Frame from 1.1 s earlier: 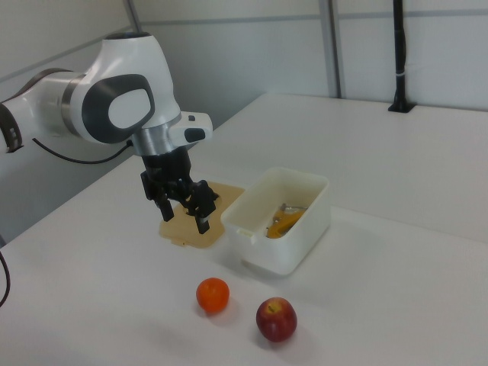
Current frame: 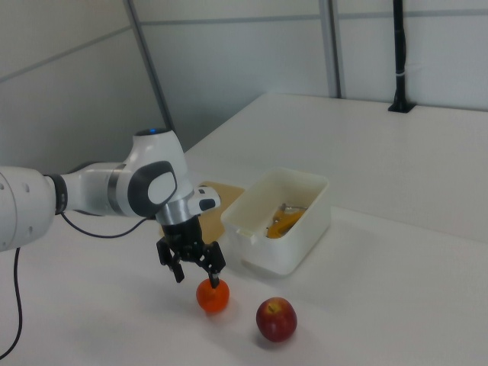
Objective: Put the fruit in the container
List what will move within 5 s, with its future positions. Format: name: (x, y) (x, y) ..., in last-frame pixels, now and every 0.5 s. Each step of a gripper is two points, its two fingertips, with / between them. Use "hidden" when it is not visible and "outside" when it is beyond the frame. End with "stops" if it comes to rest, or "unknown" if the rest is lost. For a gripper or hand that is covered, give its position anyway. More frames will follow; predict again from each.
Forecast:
orange: (213, 295) (219, 264) (226, 232) (233, 201) (262, 218) (279, 232) hidden hidden hidden hidden (286, 238)
red apple: (276, 319) (276, 319) (276, 319) (276, 319) (276, 319) (276, 319) (276, 319) (277, 319) (278, 319) (276, 282) (272, 218)
gripper: (215, 285)/(183, 281) (225, 297)/(195, 292) (223, 259)/(197, 255) (247, 202)/(223, 198) (274, 218)/(251, 212) (260, 230)/(234, 225) (279, 283)/(240, 281) (290, 318)/(252, 314) (294, 322)/(260, 318) (296, 275)/(262, 272) (283, 203)/(256, 195)

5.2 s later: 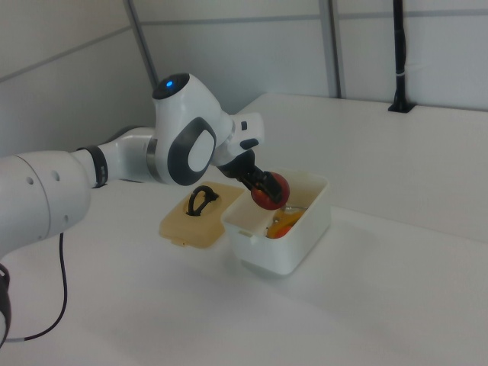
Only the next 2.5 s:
red apple: (270, 191) (262, 208) (254, 224) (249, 234) stops
gripper: (278, 199)/(255, 188) (277, 205)/(253, 190) (229, 214)/(197, 205) (215, 217)/(179, 211) (215, 220)/(179, 214) (219, 218)/(182, 212)

